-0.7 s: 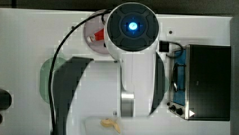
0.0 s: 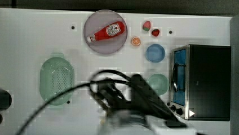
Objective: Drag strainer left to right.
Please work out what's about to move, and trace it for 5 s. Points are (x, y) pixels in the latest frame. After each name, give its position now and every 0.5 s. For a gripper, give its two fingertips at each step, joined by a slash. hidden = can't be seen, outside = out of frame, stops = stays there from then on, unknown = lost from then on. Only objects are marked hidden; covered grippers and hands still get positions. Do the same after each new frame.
green oval strainer: (57, 81) (57, 81) (57, 81) (57, 81) (57, 81) (60, 80) (69, 79) (86, 80) (106, 79) (119, 81) (125, 82)
gripper: (132, 111)/(109, 85) (67, 92)/(54, 72) (49, 96)/(46, 78) (51, 92)/(48, 76) (65, 95)/(64, 80) (72, 89)/(72, 74) (81, 87)/(82, 72) (96, 90)/(97, 75) (117, 86)/(119, 72) (126, 90)/(127, 76) (134, 89)/(134, 74)

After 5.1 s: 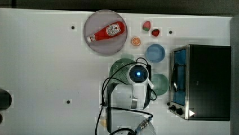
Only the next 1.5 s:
gripper: (135, 88)/(136, 73) (136, 88)/(134, 72) (135, 84)/(125, 67) (148, 88)/(131, 66)

